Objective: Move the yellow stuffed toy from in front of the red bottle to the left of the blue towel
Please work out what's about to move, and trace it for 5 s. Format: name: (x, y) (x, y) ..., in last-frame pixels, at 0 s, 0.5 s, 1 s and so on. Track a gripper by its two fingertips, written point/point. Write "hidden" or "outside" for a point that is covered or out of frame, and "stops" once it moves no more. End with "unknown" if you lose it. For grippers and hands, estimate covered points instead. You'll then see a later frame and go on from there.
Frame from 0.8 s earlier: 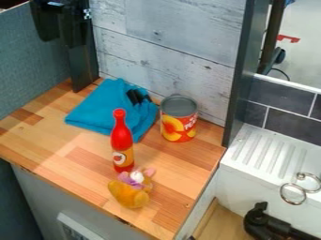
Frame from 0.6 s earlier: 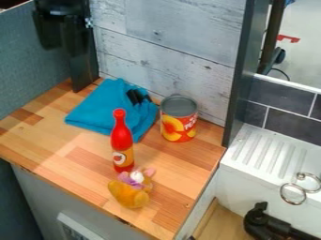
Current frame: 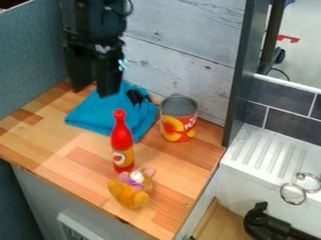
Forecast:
yellow stuffed toy: (132, 189) (132, 189) (132, 189) (132, 189) (136, 193) (134, 193) (134, 184) (127, 136) (94, 72) (37, 68) (22, 99)
black robot gripper: (78, 90)/(106, 96) (108, 132)/(137, 147) (104, 152)/(134, 167) (101, 172)/(131, 186) (102, 189)/(131, 201) (106, 198)/(126, 205) (109, 192)/(124, 198) (101, 146)/(115, 152) (67, 85)/(82, 89) (14, 80)/(27, 83) (1, 106)/(15, 110)

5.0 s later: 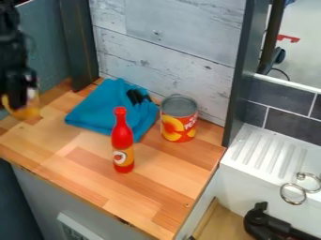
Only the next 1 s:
yellow stuffed toy: (22, 99) (29, 115) (32, 122)
black robot gripper: (1, 106)/(15, 110) (9, 121)/(23, 124) (11, 118)/(32, 122)

